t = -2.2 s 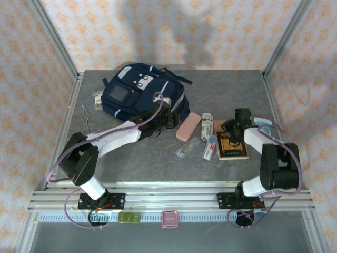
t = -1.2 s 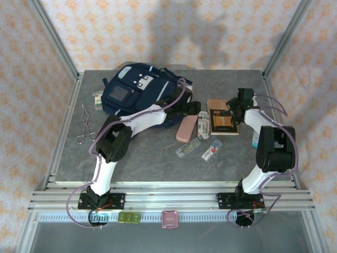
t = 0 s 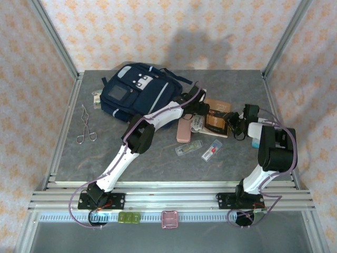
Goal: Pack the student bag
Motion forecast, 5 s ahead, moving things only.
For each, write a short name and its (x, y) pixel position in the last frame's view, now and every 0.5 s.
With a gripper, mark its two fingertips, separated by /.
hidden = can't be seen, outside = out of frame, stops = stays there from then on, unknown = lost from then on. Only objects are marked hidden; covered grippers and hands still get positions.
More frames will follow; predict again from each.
brown and black book: (216, 118) (213, 116) (215, 119) (215, 119) (215, 119) (215, 119) (215, 119) (215, 119) (211, 113) (212, 114) (229, 94)
white newsprint-pattern case: (199, 119) (196, 123) (196, 124) (196, 125) (196, 126) (196, 127) (196, 127) (196, 127) (192, 124) (192, 125) (194, 127)
robot's left gripper: (199, 108)/(206, 110) (203, 109)/(207, 109) (206, 110)/(209, 111) (202, 110)/(209, 112) (198, 103)/(206, 104) (200, 108)/(204, 109) (201, 109)/(204, 110) (202, 109)/(204, 110) (199, 107)/(200, 107) (200, 108)/(203, 109) (192, 89)/(201, 90)
robot's right gripper: (224, 118)/(228, 124) (221, 114)/(224, 119) (214, 115)/(217, 120) (224, 112)/(228, 118) (225, 113)/(229, 119) (223, 117)/(227, 123) (228, 118)/(233, 124) (224, 118)/(227, 124) (220, 112)/(222, 117) (215, 115)/(216, 117) (231, 96)/(232, 97)

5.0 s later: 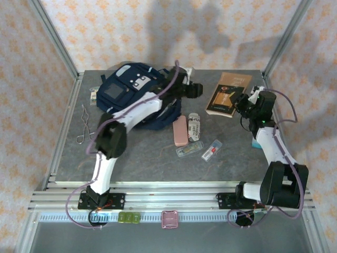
brown and black book: (229, 94) (203, 96) (185, 97) (183, 96) (177, 94) (169, 90) (170, 87) (200, 84) (209, 90) (208, 93) (207, 94)
robot's left gripper: (192, 88)/(201, 89) (165, 87)/(175, 88) (170, 98)/(175, 100) (172, 100)/(172, 100) (166, 98)/(166, 98) (158, 93)/(158, 93) (160, 93)/(159, 92) (161, 91)/(167, 89) (155, 96)/(165, 97) (150, 100)/(161, 103) (152, 103)/(163, 107)
robot's right gripper: (231, 95)/(232, 97) (208, 94)/(209, 95) (191, 100)/(191, 100) (189, 98)/(189, 98) (186, 101)/(187, 101) (184, 100)/(186, 101) (178, 100)/(178, 100) (205, 95)/(206, 96) (211, 101)/(212, 102) (210, 103)/(211, 104) (209, 104)/(210, 105)

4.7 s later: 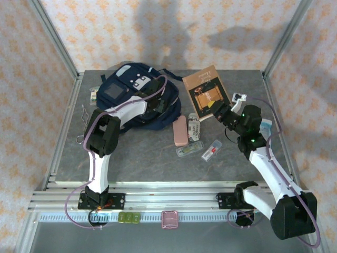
navy backpack: (139, 96) (139, 96) (139, 96) (138, 95) (142, 96) (144, 96) (146, 96) (147, 96) stops
brown and black book: (207, 93) (206, 95) (206, 94) (206, 95) (193, 108) (170, 102) (155, 93) (152, 92) (152, 93) (148, 91) hidden
white newsprint-pattern case: (194, 127) (194, 127) (194, 127) (194, 127) (196, 128) (197, 128) (198, 129) (199, 129) stops
robot's left gripper: (151, 102)/(162, 105) (153, 105)/(164, 109) (151, 104)/(161, 109) (158, 105)/(158, 105) (153, 84)/(153, 84) (151, 81)/(151, 81) (149, 78)/(149, 78) (150, 80)/(151, 80) (152, 81)/(152, 81) stops
robot's right gripper: (210, 103)/(210, 104) (209, 104)/(209, 105) (208, 104)/(209, 105) (208, 105)/(209, 106) (199, 116)/(200, 117) (174, 108)/(175, 109) (157, 97)/(158, 98) (160, 100)/(163, 103) (157, 96)/(158, 97) (157, 98)/(164, 103) (161, 96)/(163, 98)

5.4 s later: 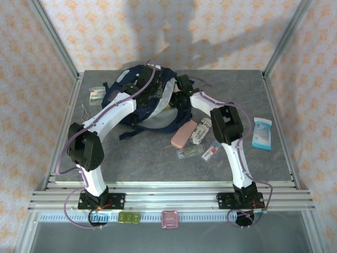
navy backpack: (148, 99) (149, 98) (151, 96) (151, 96) (151, 96) (152, 95) (155, 95) stops
robot's left gripper: (155, 86)/(155, 86) (162, 83)/(162, 83) (151, 93)/(164, 91) (125, 132)/(137, 125) (127, 125)/(136, 117) (134, 116)/(134, 116) (137, 110)/(137, 110) (138, 110)/(138, 110) (138, 109)/(138, 109) (139, 109)/(139, 109) (137, 111)/(137, 111)
robot's right gripper: (159, 99)/(163, 102) (187, 110)/(192, 113) (176, 123)/(181, 124) (170, 121)/(176, 122) (170, 122)/(176, 123) (164, 131)/(169, 132) (153, 124)/(159, 125) (149, 116)/(156, 116) (153, 116)/(154, 116) (154, 117)/(154, 117) (169, 122)/(169, 122)

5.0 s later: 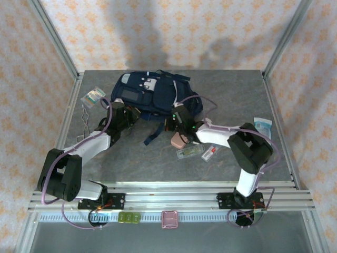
navy backpack: (155, 96) (157, 94) (156, 94) (155, 93) (154, 93) (152, 94) (150, 95) (147, 96) (144, 99) (142, 99) (140, 99)
pink case: (184, 134) (184, 134) (183, 136) (181, 140) (180, 142) (180, 142) (180, 142) (180, 142) (180, 145) stops
clear case with green contents: (190, 151) (190, 151) (191, 153) (192, 154) (192, 156) (192, 156) (192, 156) (192, 156) (193, 157) stops
packet of colourful stationery: (93, 97) (92, 97) (91, 96) (89, 96) (87, 95) (86, 95) (86, 95) (85, 95) (84, 95) stops
robot's left gripper: (137, 111)/(137, 111) (137, 107)/(137, 107) (129, 100)/(136, 95) (137, 129)/(145, 123) (149, 124)/(154, 120) (152, 120)/(152, 120) (152, 113)/(152, 113) (140, 113)/(140, 113) (130, 122)/(139, 117) (137, 136)/(145, 127) (133, 136)/(139, 125)
robot's right gripper: (168, 122)/(168, 122) (183, 120)/(183, 120) (161, 124)/(161, 124) (159, 126)/(159, 126) (158, 127)/(158, 127) (177, 123)/(177, 123) (190, 122)/(190, 122) (188, 114)/(194, 115) (171, 123)/(176, 124) (164, 128)/(168, 128) (160, 130)/(164, 130)

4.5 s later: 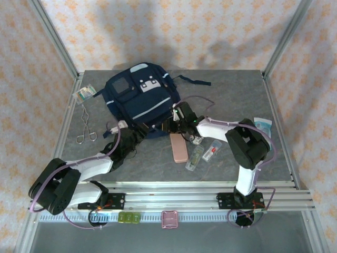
navy backpack: (142, 99) (140, 99) (140, 98) (141, 98) (142, 98) (142, 98) (142, 98) (142, 98) (142, 98) (142, 98) (150, 96)
robot's left gripper: (137, 135)/(145, 126) (133, 137)/(139, 125) (134, 130)/(135, 127) (135, 124)/(135, 124) (137, 124)/(137, 124) (137, 124)/(137, 124) (137, 124)/(138, 124) (138, 124)/(138, 124) (138, 123)/(138, 123) (138, 123)/(138, 123) (145, 115)/(145, 115)
robot's right gripper: (164, 128)/(168, 128) (160, 130)/(164, 130) (162, 127)/(168, 126) (151, 125)/(157, 123) (150, 124)/(154, 124) (159, 122)/(165, 122) (156, 118)/(162, 117) (154, 124)/(161, 122) (160, 122)/(160, 122) (174, 117)/(174, 117) (176, 120)/(176, 120)

